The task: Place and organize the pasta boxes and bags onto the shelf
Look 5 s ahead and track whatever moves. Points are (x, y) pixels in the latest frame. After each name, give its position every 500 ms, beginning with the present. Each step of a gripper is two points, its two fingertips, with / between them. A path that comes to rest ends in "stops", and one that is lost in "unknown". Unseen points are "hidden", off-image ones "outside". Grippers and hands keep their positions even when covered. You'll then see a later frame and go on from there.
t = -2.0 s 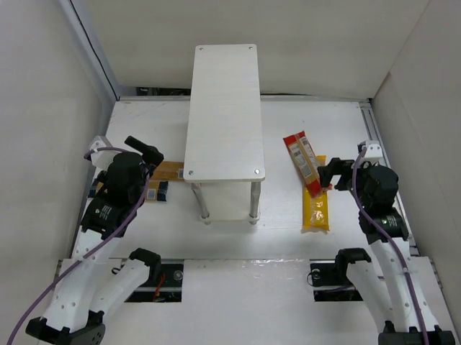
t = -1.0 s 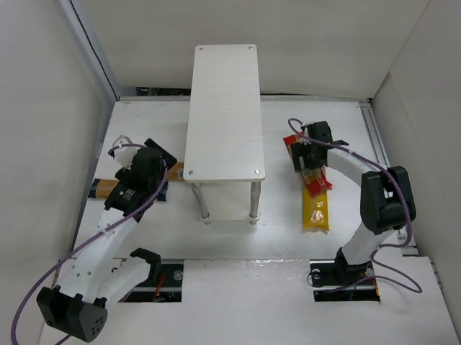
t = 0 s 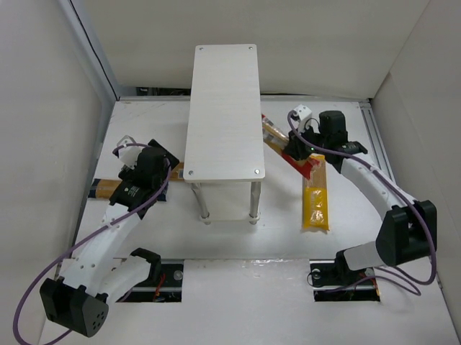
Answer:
red spaghetti bag: (287, 147) (244, 170) (233, 171) (226, 173) (225, 178) stops
yellow spaghetti bag: (315, 193) (315, 193) (315, 193) (315, 193) (315, 193) (315, 193) (313, 191) (311, 190) (289, 163) (260, 136) (240, 138)
white two-tier shelf: (225, 132) (211, 133) (209, 134) (208, 134) (208, 134) (208, 134) (208, 134) (208, 134) (208, 134) (207, 133) (204, 132)
robot's left gripper: (149, 176)/(169, 156) (140, 179)/(156, 156) (141, 184)/(155, 160) (146, 182)/(160, 159) (145, 182)/(160, 160) (140, 182)/(155, 160) (139, 181)/(154, 158) (137, 180)/(152, 157) stops
robot's right gripper: (283, 150)/(287, 147) (239, 174)/(240, 170) (230, 171)/(232, 167) (223, 169)/(224, 165) (226, 170)/(232, 153) (301, 167)/(323, 168) (306, 191)/(327, 191) (309, 189)/(316, 189) (299, 175)/(303, 174) (252, 135)/(254, 131) (232, 134)/(234, 128)

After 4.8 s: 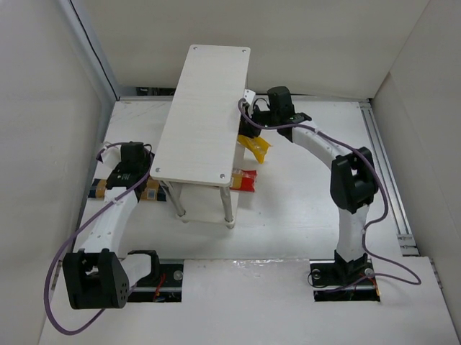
yellow spaghetti bag: (241, 135) (238, 144) (238, 144) (238, 144) (229, 143) stops
spaghetti bag with dark blue ends: (156, 171) (156, 171) (156, 171) (156, 171) (156, 171) (156, 171) (156, 171) (155, 170) (152, 167) (149, 164) (133, 141)
robot's left gripper: (136, 181)/(150, 159) (136, 183)/(151, 161) (137, 182)/(152, 160) (136, 185)/(150, 162) (137, 187)/(149, 165) (142, 174)/(152, 151) (150, 180)/(159, 159) (151, 184)/(159, 162) (153, 170)/(159, 149) (155, 161)/(157, 157) (121, 141)/(123, 137)
robot's right gripper: (235, 131)/(236, 127) (223, 144)/(225, 130) (235, 140)/(242, 122) (263, 148)/(278, 142) (241, 153)/(253, 146) (269, 147)/(286, 143) (291, 143)/(310, 140) (289, 146)/(307, 144) (289, 146)/(307, 143) (290, 144)/(308, 141) (293, 142)/(311, 138)

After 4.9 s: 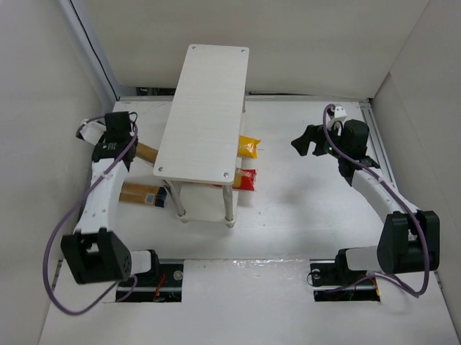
spaghetti bag with dark blue ends: (135, 149) (122, 102) (135, 47) (162, 53) (191, 69) (201, 77) (205, 80) stops
robot's left gripper: (127, 148)/(129, 143) (114, 100)/(118, 96) (120, 38)/(126, 38) (177, 35)/(181, 37) (180, 66)/(181, 62) (191, 77)/(192, 72) (186, 85)/(190, 65) (145, 106)/(156, 79) (121, 183)/(129, 157) (126, 206)/(132, 183) (126, 203)/(131, 183)

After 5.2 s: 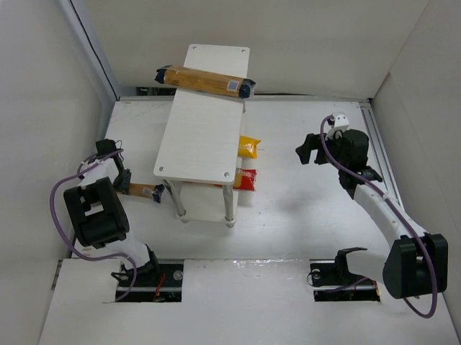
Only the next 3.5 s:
spaghetti bag with dark blue ends: (125, 188) (121, 153) (89, 90) (149, 93) (193, 96) (199, 104) stops
robot's left gripper: (126, 190)/(128, 186) (121, 154)/(122, 149) (93, 93)/(93, 87) (147, 94)/(147, 88) (190, 99)/(191, 93) (195, 105)/(198, 88) (179, 92)/(188, 66) (89, 107)/(105, 81)

